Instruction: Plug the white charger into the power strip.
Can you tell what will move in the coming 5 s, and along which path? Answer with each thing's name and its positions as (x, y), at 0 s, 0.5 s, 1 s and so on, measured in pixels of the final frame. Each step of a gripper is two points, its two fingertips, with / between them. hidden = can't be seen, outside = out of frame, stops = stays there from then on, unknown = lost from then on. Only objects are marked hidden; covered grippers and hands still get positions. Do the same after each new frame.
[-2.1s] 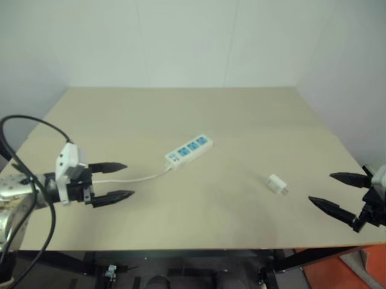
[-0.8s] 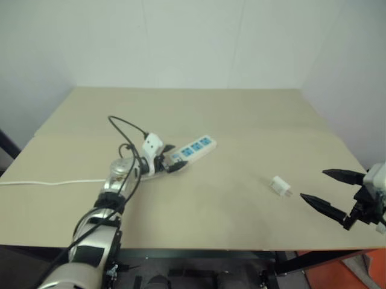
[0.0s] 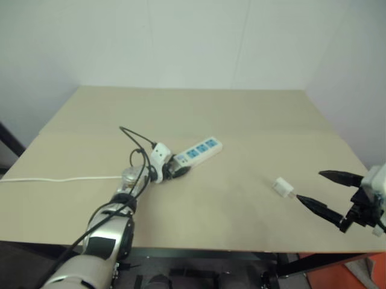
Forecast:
white power strip: (198, 154) (201, 169) (194, 186) (197, 187) (201, 189) (207, 199) (212, 207) (214, 209) (212, 208) (208, 208) (207, 208)
left gripper: (177, 156)/(191, 167) (176, 166)/(186, 184) (173, 181)/(182, 205) (176, 181)/(184, 203) (180, 182)/(186, 203) (186, 188)/(189, 210) (190, 193)/(192, 216) (193, 194)/(193, 217) (190, 194)/(192, 218) (187, 194)/(189, 218) (185, 195)/(187, 219)
right gripper: (318, 173)/(296, 195) (315, 178)/(294, 200) (306, 177)/(285, 200) (302, 175)/(283, 198) (299, 171)/(280, 195) (296, 162)/(278, 185) (291, 157)/(276, 177) (276, 165)/(271, 172) (269, 172)/(266, 177) (264, 176)/(261, 181) (260, 183)/(257, 188)

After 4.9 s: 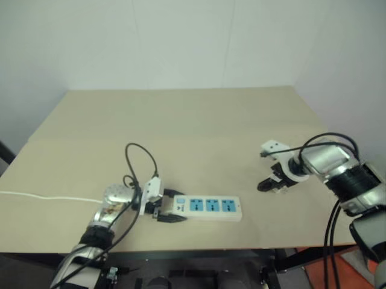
white charger: (275, 184) (271, 184) (271, 168) (229, 158) (211, 168) (195, 182) (190, 186) (191, 188) (202, 191) (197, 191) (197, 191)
right gripper: (261, 184)/(257, 189) (260, 181)/(256, 186) (259, 164)/(256, 169) (221, 148)/(217, 151) (204, 159)/(200, 164) (188, 174)/(185, 182) (184, 178)/(181, 186) (184, 179)/(182, 189) (197, 182)/(193, 193) (192, 183)/(189, 194) (192, 184)/(188, 194)

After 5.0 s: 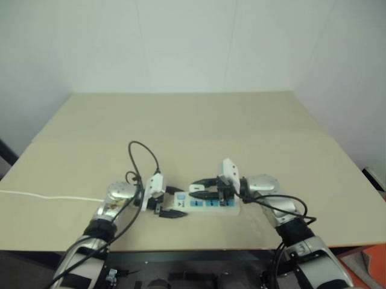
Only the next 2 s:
left gripper: (185, 191)/(188, 214) (185, 191)/(188, 214) (185, 187)/(184, 212) (158, 179)/(158, 205) (146, 176)/(147, 203)
right gripper: (192, 184)/(188, 194) (192, 184)/(188, 209) (214, 177)/(210, 201) (268, 183)/(258, 208) (293, 188)/(280, 213)

